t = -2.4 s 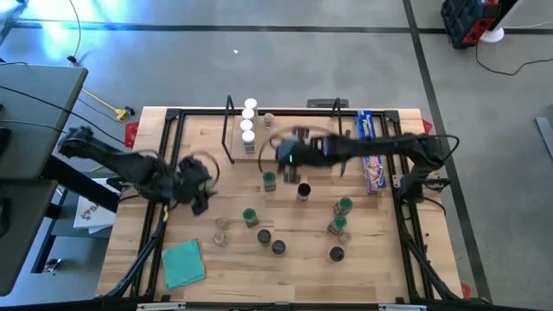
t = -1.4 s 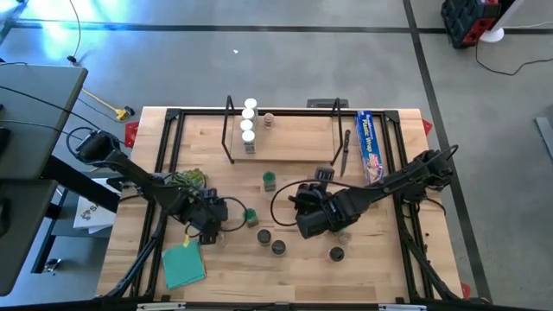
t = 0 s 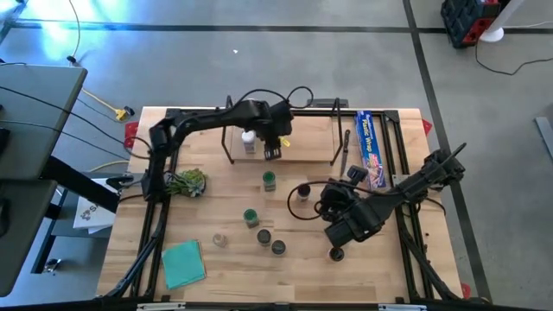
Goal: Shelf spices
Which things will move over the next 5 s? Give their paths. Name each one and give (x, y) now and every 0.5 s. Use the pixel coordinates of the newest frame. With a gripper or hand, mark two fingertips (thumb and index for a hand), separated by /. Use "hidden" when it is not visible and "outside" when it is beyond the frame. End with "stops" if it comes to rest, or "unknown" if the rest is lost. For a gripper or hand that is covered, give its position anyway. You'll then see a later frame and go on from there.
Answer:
robot's left gripper: (274, 137)/(276, 145) (267, 128)/(271, 138) (267, 123)/(270, 134) (268, 117)/(272, 128) (277, 124)/(279, 130) (271, 123)/(273, 128) (276, 129)/(277, 134) (236, 168)/(237, 175) (213, 215)/(212, 222) (216, 230)/(211, 245) (227, 236)/(221, 251)
robot's right gripper: (331, 179)/(331, 179) (331, 178)/(331, 178) (331, 178)/(331, 178) (330, 178)/(331, 178) (330, 176)/(330, 176) (330, 177)/(330, 176) (330, 176)/(330, 176) (329, 174)/(329, 174) (322, 171)/(322, 171) stops

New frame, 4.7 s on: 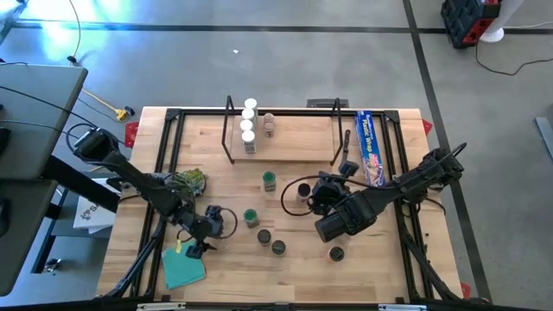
robot's left gripper: (222, 234)/(216, 249) (228, 238)/(224, 249) (234, 210)/(232, 221) (277, 147)/(278, 157) (274, 138)/(276, 146) (269, 137)/(273, 147) (268, 136)/(271, 146) (269, 131)/(273, 142) (268, 132)/(271, 141) (267, 134)/(268, 135) (268, 137)/(268, 137)

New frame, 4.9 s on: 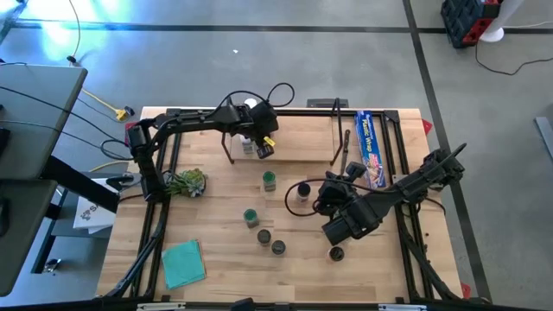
robot's left gripper: (268, 137)/(268, 137) (269, 133)/(269, 133) (269, 131)/(269, 131) (269, 135)/(269, 135) (270, 134)/(270, 134) (271, 139)/(271, 139) (246, 182)/(246, 182) (240, 211)/(240, 211) stops
robot's right gripper: (328, 173)/(328, 172) (328, 173)/(328, 173) (328, 174)/(328, 173) (328, 174)/(328, 173) (328, 174)/(328, 174) (337, 184)/(337, 184) (355, 231)/(356, 230) (356, 256)/(359, 244) (354, 246)/(355, 234) (340, 245)/(341, 232) (337, 241)/(338, 233)

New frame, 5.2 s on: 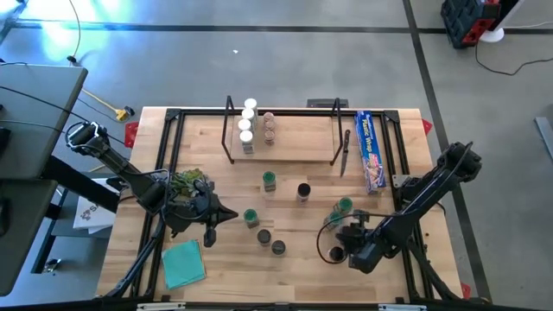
robot's right gripper: (344, 243)/(344, 236) (346, 233)/(348, 225) (291, 169)/(294, 161) (268, 149)/(272, 143) (265, 152)/(269, 147) (265, 153)/(270, 147) (266, 152)/(272, 144) (264, 151)/(270, 141) (283, 154)/(286, 149) (275, 154)/(277, 151) (274, 151)/(277, 148)

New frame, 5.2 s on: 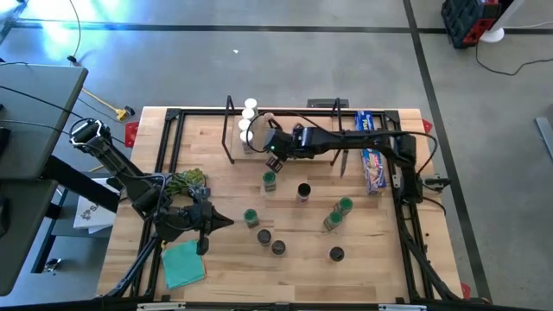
green-lidded spice jar: (270, 181) hidden hidden hidden hidden hidden hidden (287, 116) stops
robot's left gripper: (234, 223)/(234, 223) (234, 222)/(234, 222) (233, 222)/(233, 222) (233, 222)/(233, 222) (233, 222)/(233, 222) (234, 219)/(234, 219) (238, 186)/(238, 186) (238, 163)/(238, 163) stops
robot's right gripper: (278, 149)/(280, 146) (267, 183)/(268, 178) (266, 186)/(268, 170) (266, 188)/(268, 171) (269, 186)/(270, 176) (279, 135)/(282, 125) (283, 108)/(287, 100) (284, 112)/(287, 104) stops

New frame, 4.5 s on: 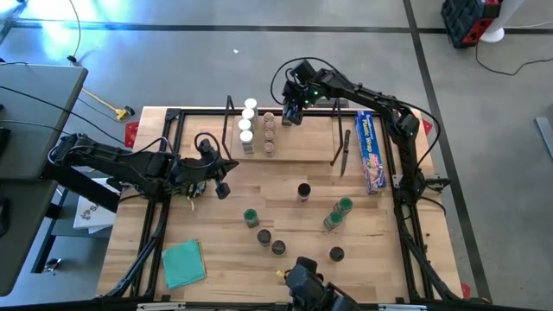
human hand: outside outside outside outside (323, 295)/(329, 283) (325, 296)/(332, 284) outside outside outside (318, 308)/(326, 299) (321, 308)/(328, 298)
robot's right gripper: (284, 114)/(287, 105) (285, 115)/(287, 106) (284, 115)/(286, 104) (283, 116)/(283, 107) (283, 117)/(282, 107) (283, 117)/(282, 104) (295, 130)/(294, 119) (287, 141)/(288, 133) (287, 133)/(289, 126) (290, 135)/(291, 128) (292, 125)/(295, 118)

